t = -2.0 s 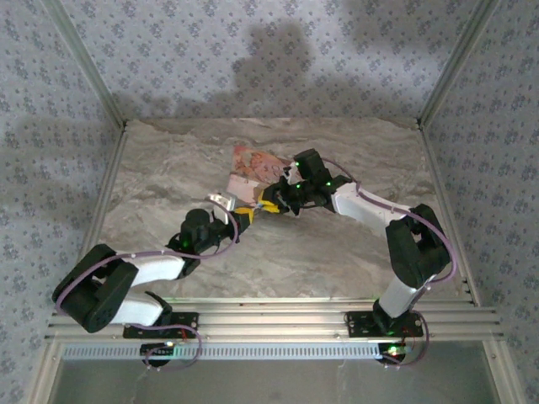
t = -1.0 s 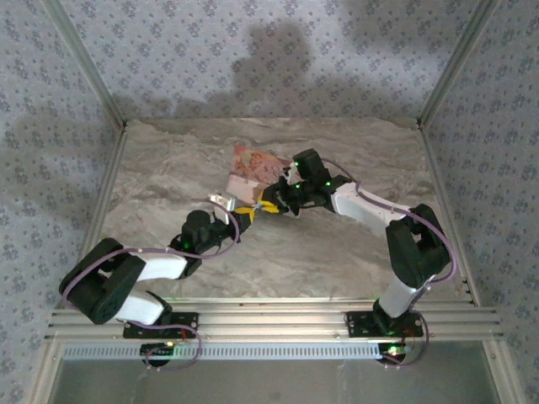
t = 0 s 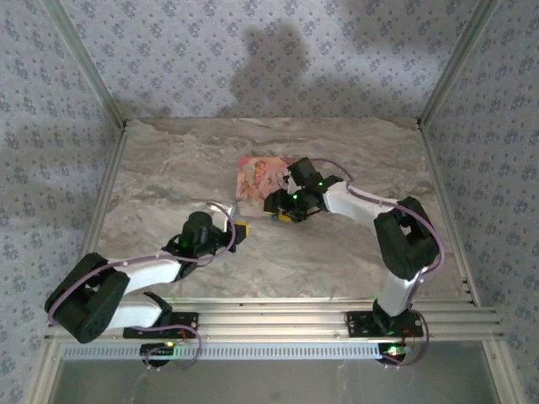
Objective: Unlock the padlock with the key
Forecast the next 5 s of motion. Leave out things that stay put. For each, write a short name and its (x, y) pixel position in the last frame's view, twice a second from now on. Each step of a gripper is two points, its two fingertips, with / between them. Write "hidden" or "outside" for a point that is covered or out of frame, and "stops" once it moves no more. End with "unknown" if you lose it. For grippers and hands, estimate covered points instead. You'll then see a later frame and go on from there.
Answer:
small silver key: (248, 222) (240, 209) (238, 205) (238, 203) (238, 200) (239, 196) (241, 196) (243, 197) stops
robot's left gripper: (247, 226)/(248, 226) (239, 213)/(240, 213) (238, 206)/(238, 207) (237, 204)/(237, 204) (236, 204)/(237, 205) (226, 202)/(235, 208) (237, 196)/(238, 199) (245, 197)/(245, 199) (244, 198)/(244, 198) (241, 201)/(241, 201) (239, 200)/(240, 201)
robot's right gripper: (266, 211)/(279, 216) (259, 200)/(271, 206) (237, 194)/(247, 201) (237, 195)/(237, 196) (235, 194)/(235, 194) (241, 182)/(241, 182) (238, 186)/(238, 186) (237, 185)/(237, 185) (235, 187)/(237, 183) (238, 180)/(241, 178) (237, 187)/(240, 185)

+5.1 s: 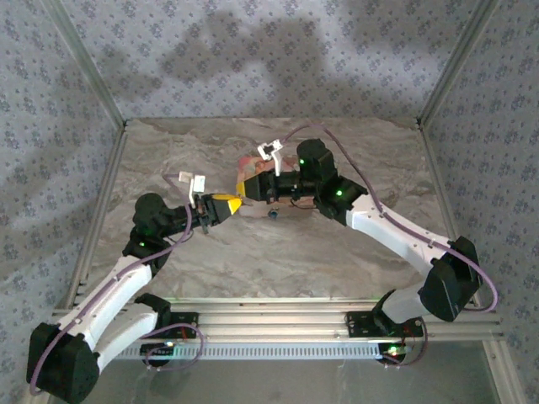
small silver key: (243, 200) (242, 201) (240, 204) (241, 204) (239, 207) (237, 212) (234, 218) (232, 229) (231, 235) (233, 237) (238, 238)
robot's left gripper: (239, 200)/(239, 200) (238, 201)/(240, 204) (233, 200)/(235, 205) (239, 204)/(240, 208) (241, 205)/(241, 206) (239, 207)/(239, 207) (231, 222)/(231, 222) (228, 235)/(228, 235) (228, 236)/(228, 236) (227, 238)/(227, 238) (235, 239)/(235, 239)
robot's right gripper: (237, 188)/(239, 187) (238, 193)/(238, 193) (239, 199)/(239, 199) (239, 199)/(239, 199) (239, 198)/(239, 198) (244, 193)/(252, 187) (270, 219)/(284, 218) (273, 219)/(286, 219) (271, 216)/(283, 216) (274, 212)/(279, 212) (272, 211)/(275, 211)

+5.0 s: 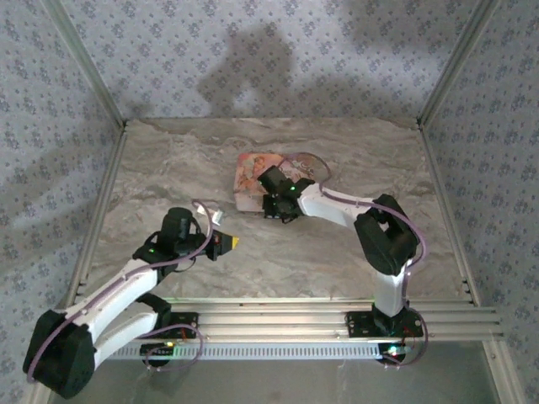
small silver key: (238, 238) (253, 222) (261, 214) (263, 211) (260, 210) (259, 209) (259, 209) (259, 209) (259, 210) (260, 211) (261, 214)
robot's left gripper: (236, 239)/(236, 239) (250, 226)/(250, 226) (259, 219)/(259, 219) (260, 214)/(260, 214) (258, 214)/(258, 214) (257, 213)/(257, 213) (257, 214)/(258, 214) (257, 213)/(257, 213) (257, 211)/(257, 211) (258, 210)/(259, 210) (247, 205)/(254, 208)
robot's right gripper: (272, 211)/(275, 211) (265, 206)/(268, 207) (263, 204)/(266, 206) (262, 202)/(265, 204) (262, 202)/(265, 204) (262, 202)/(265, 204) (262, 203)/(265, 204) (261, 203)/(264, 205) (261, 203)/(263, 205) (260, 204)/(262, 206) (263, 209)/(266, 210)

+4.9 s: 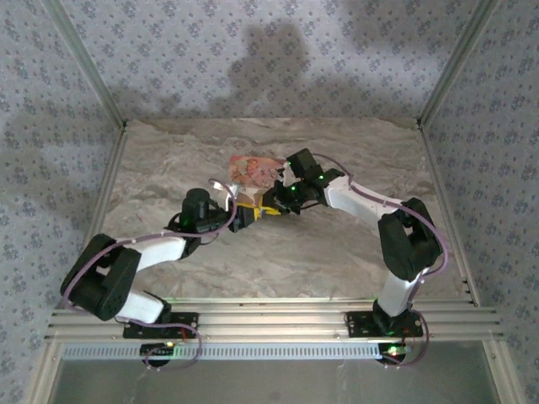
small blue padlock: (262, 210) (263, 210) (262, 209) (262, 208) (262, 207) (263, 209) (260, 221) stops
small silver key: (260, 214) (261, 215) (259, 214) (259, 212) (259, 211) (260, 212) (256, 225) stops
robot's left gripper: (253, 208)/(258, 210) (242, 217)/(248, 219) (251, 218)/(255, 219) (255, 211)/(258, 212) (258, 209)/(260, 210) (260, 211)/(260, 211) (257, 227)/(257, 227) stops
robot's right gripper: (262, 207)/(264, 209) (263, 207)/(266, 209) (262, 206)/(264, 207) (262, 205)/(264, 207) (261, 205)/(263, 207) (262, 206)/(264, 208) (255, 215)/(264, 222) (259, 221)/(272, 228) (259, 217)/(270, 224) (254, 213)/(263, 219) (258, 215)/(259, 216)

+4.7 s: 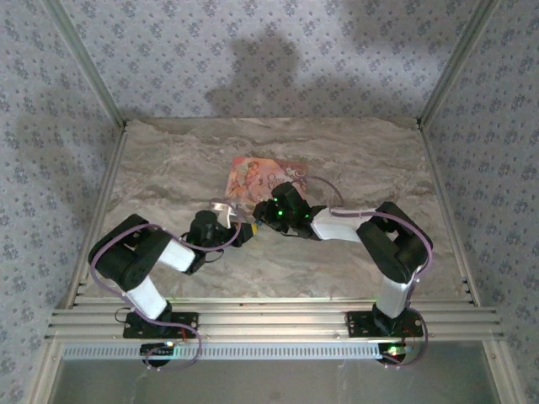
pink illustrated tin box: (266, 187) (266, 186) (266, 186) (266, 186) (266, 186) (266, 186) (266, 186) (265, 185) (264, 184) (273, 183) (282, 185)
small blue padlock: (259, 222) (258, 221) (259, 222) (258, 222) (256, 222) (254, 221) (254, 220) (254, 219) (254, 218) (269, 213) (285, 212)
small silver key: (256, 226) (255, 226) (257, 228) (256, 228) (253, 227) (251, 225) (250, 224) (250, 224) hidden hidden (294, 229)
robot's left gripper: (255, 227)/(255, 227) (254, 226)/(255, 226) (257, 228)/(258, 228) (258, 228)/(258, 228) (253, 226)/(253, 227) (251, 226)/(251, 226) (250, 224)/(250, 224) (250, 224)/(251, 224) (252, 225)/(252, 226) (245, 222)/(256, 227) (227, 221)/(239, 225)
robot's right gripper: (255, 214)/(262, 218) (259, 215)/(259, 215) (253, 213)/(262, 219) (249, 213)/(261, 221) (257, 219)/(271, 229) (255, 219)/(265, 225) (249, 218)/(260, 224) (250, 218)/(258, 223) (254, 220)/(255, 221) (263, 220)/(264, 221) (287, 219)/(288, 219)

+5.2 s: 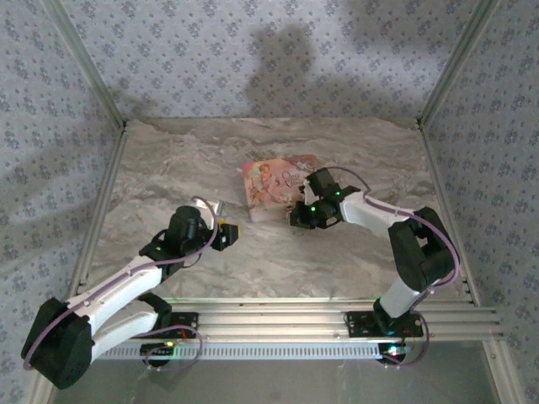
pink illustrated tin box: (284, 186) (287, 185) (290, 182) (293, 180) stops
small blue padlock: (290, 214) (298, 214) (303, 211) (308, 208) (294, 208) (276, 210) (242, 219) (221, 231) stops
small silver key: (294, 229) hidden hidden (306, 219) (292, 219) (275, 218) (242, 228) (224, 241) stops
robot's left gripper: (226, 224)/(238, 227) (227, 221)/(238, 224) (227, 221)/(238, 224) (226, 222)/(237, 224) (225, 222)/(236, 225) (208, 218)/(227, 221) (172, 218)/(203, 215) (159, 227)/(190, 220) (155, 218)/(187, 213) (149, 201)/(181, 200) (152, 202)/(181, 199)
robot's right gripper: (291, 223)/(293, 224) (299, 220)/(300, 221) (301, 215)/(302, 215) (307, 212)/(308, 213) (314, 199)/(315, 200) (319, 189)/(320, 190) (232, 222)/(233, 222) (218, 232)/(227, 231) (247, 192)/(264, 188) (359, 193)/(391, 198) (372, 202)/(401, 209)

